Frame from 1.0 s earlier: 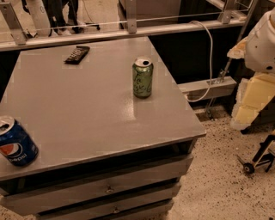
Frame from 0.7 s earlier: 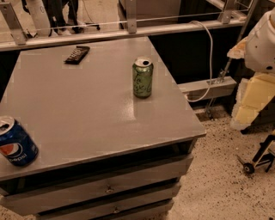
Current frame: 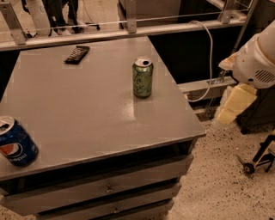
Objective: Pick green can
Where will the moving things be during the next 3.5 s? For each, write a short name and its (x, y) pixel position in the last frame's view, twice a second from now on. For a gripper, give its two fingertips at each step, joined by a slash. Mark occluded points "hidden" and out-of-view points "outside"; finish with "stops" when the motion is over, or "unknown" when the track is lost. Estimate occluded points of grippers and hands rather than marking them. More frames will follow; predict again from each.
green can: (143, 78) (143, 78) (143, 78) (142, 78) (139, 79) (137, 79) (137, 75) (139, 70)
robot gripper: (218, 125)/(220, 65) (192, 118)/(200, 68) (172, 111)/(183, 66) (156, 105)/(168, 64) (142, 101)/(153, 65) (128, 97)/(137, 67) (125, 87)/(133, 64) (127, 79)/(134, 61)

